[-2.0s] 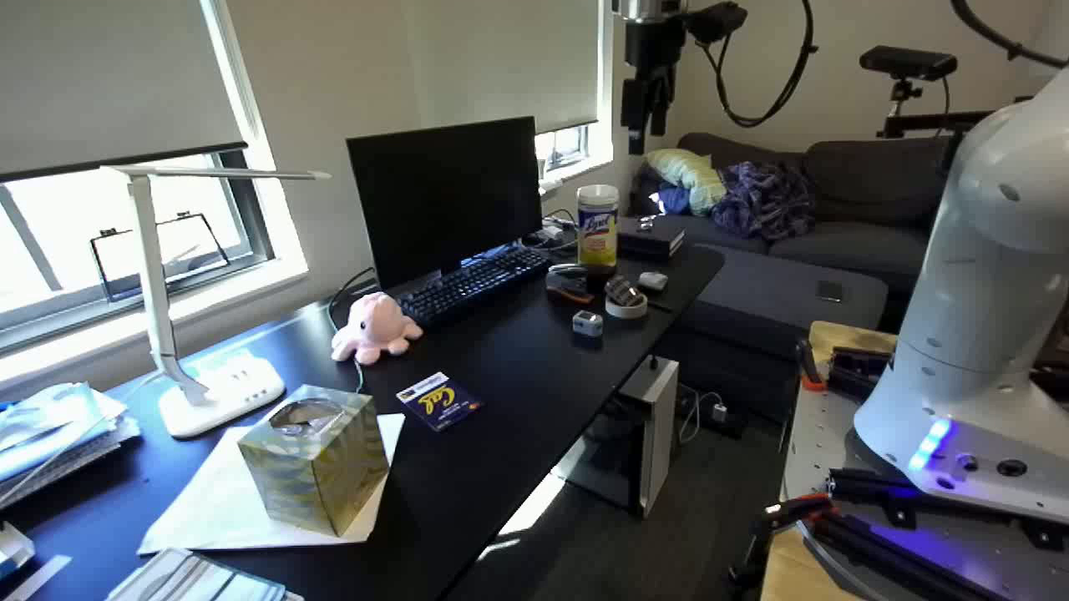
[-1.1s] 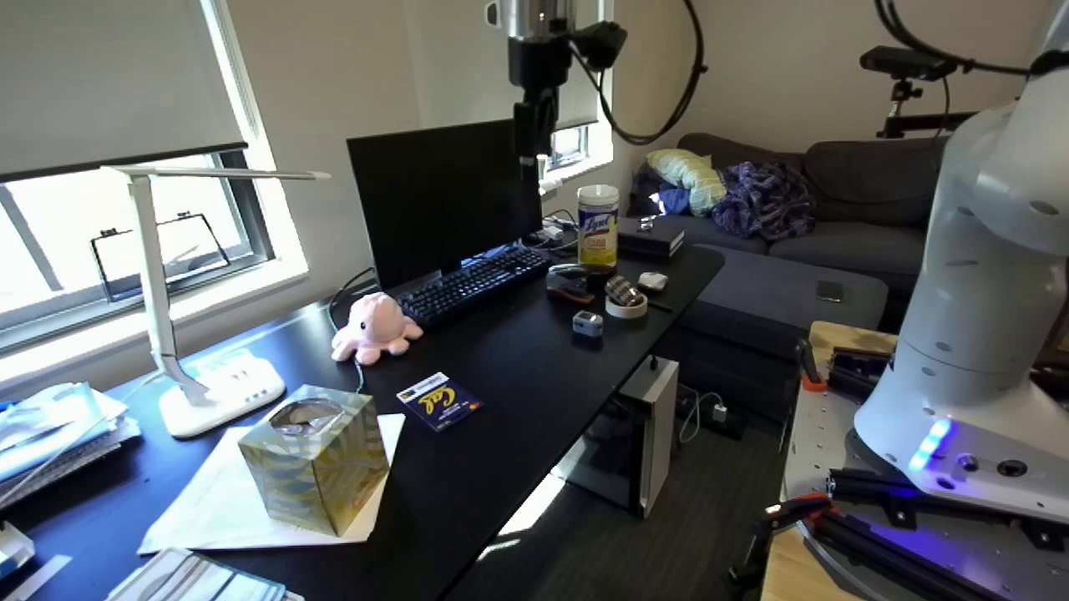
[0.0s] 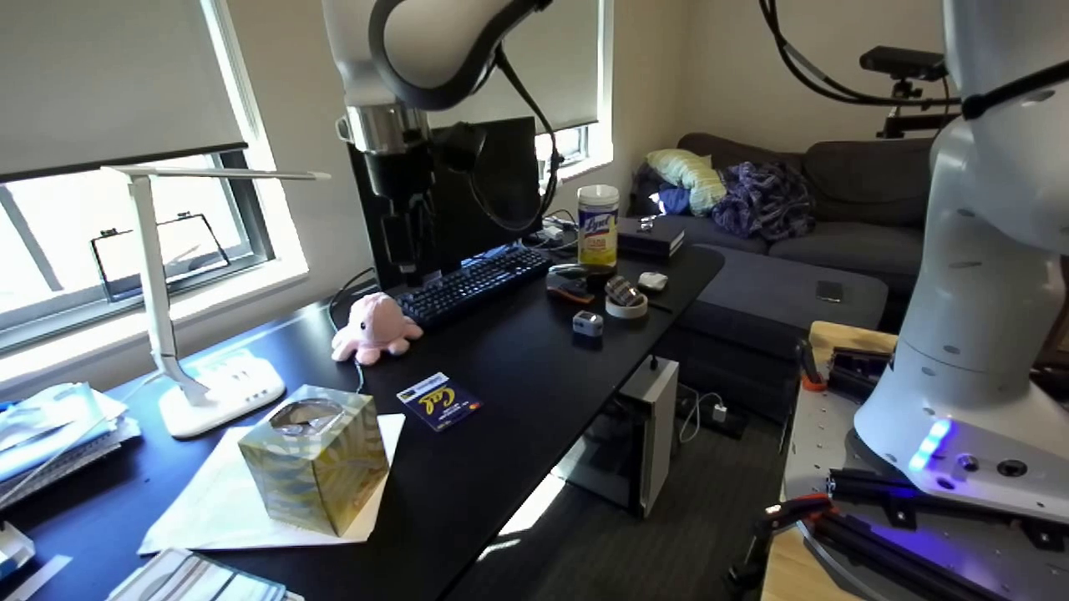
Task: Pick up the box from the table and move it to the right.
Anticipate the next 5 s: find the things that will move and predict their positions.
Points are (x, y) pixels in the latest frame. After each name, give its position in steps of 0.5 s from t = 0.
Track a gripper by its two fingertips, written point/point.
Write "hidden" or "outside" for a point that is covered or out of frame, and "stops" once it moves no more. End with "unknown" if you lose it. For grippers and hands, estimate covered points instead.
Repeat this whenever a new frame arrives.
yellow patterned tissue box: (316, 457) (316, 457) (316, 457) (316, 457) (329, 436) (391, 373) (460, 327) (496, 324) (523, 305) (542, 271) (538, 281)
gripper: (428, 254)/(416, 284) (383, 346)/(360, 386) (362, 364)/(329, 406) (357, 391)/(328, 426) (350, 394)/(341, 408) (390, 313)/(390, 317) (431, 291)/(432, 294) (465, 288)/(466, 290) (542, 280)/(543, 283) (543, 232)/(545, 234) (524, 231)/(526, 234)

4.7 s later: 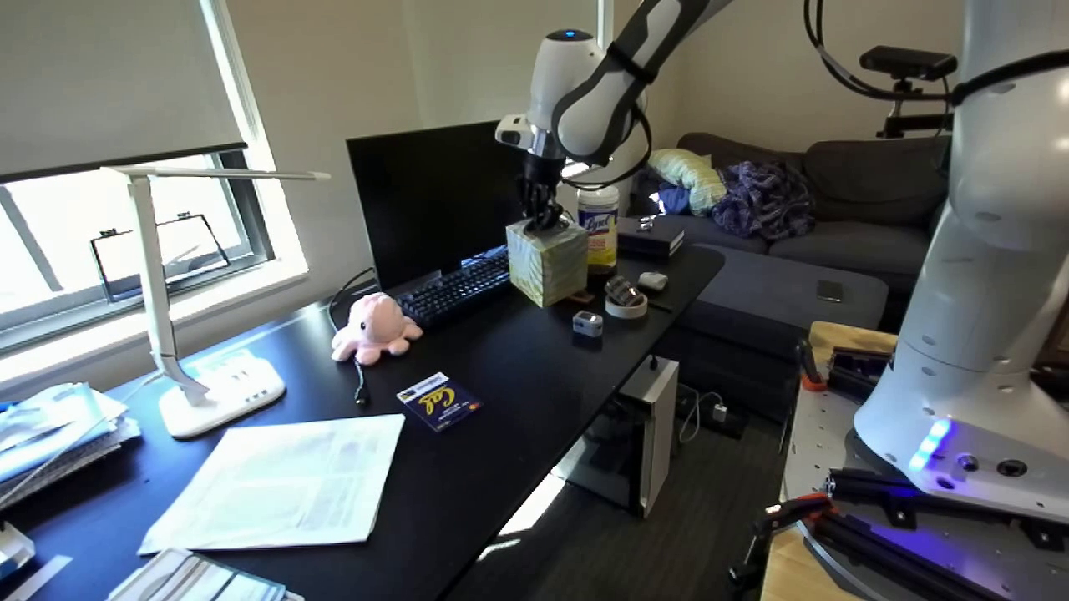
yellow patterned tissue box: (548, 260) (534, 291) (523, 318) (539, 322) (553, 326) (556, 327) (559, 329) (556, 329) (556, 329) (555, 327) (548, 321)
gripper: (529, 230)/(531, 232) (521, 238)/(523, 240) (495, 293)/(498, 295) (514, 300)/(518, 301) (523, 305)/(527, 306) (528, 304)/(532, 305) (533, 303)/(536, 304) (530, 299)/(545, 307) (518, 297)/(550, 313) (502, 304)/(541, 321) (495, 278)/(530, 301)

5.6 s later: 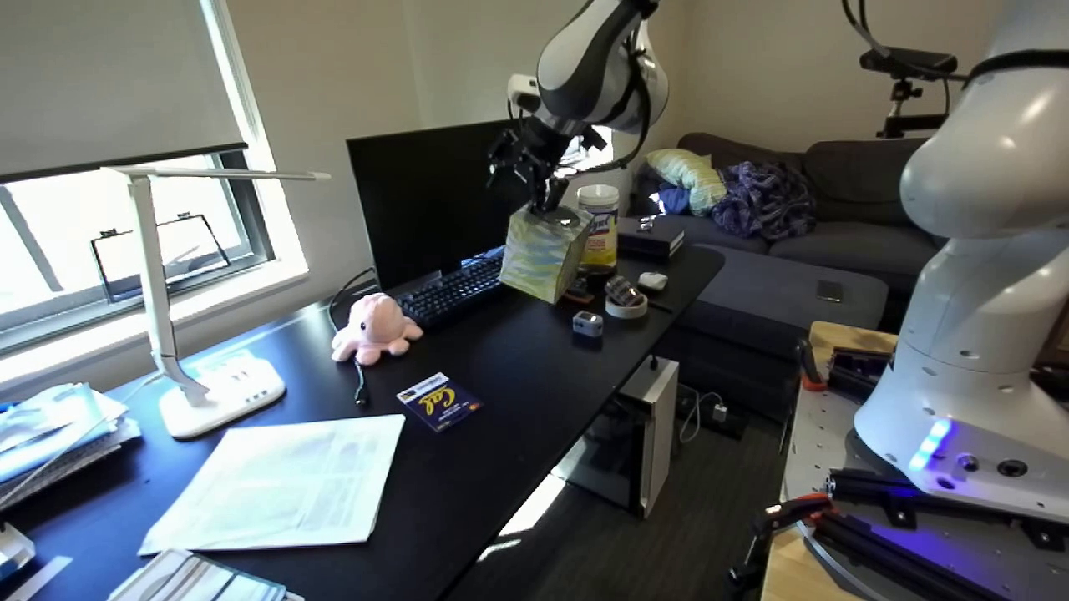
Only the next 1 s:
yellow patterned tissue box: (546, 252) (524, 298) (501, 344)
gripper: (492, 187)/(524, 219) (505, 135)/(534, 168) (508, 132)/(536, 163)

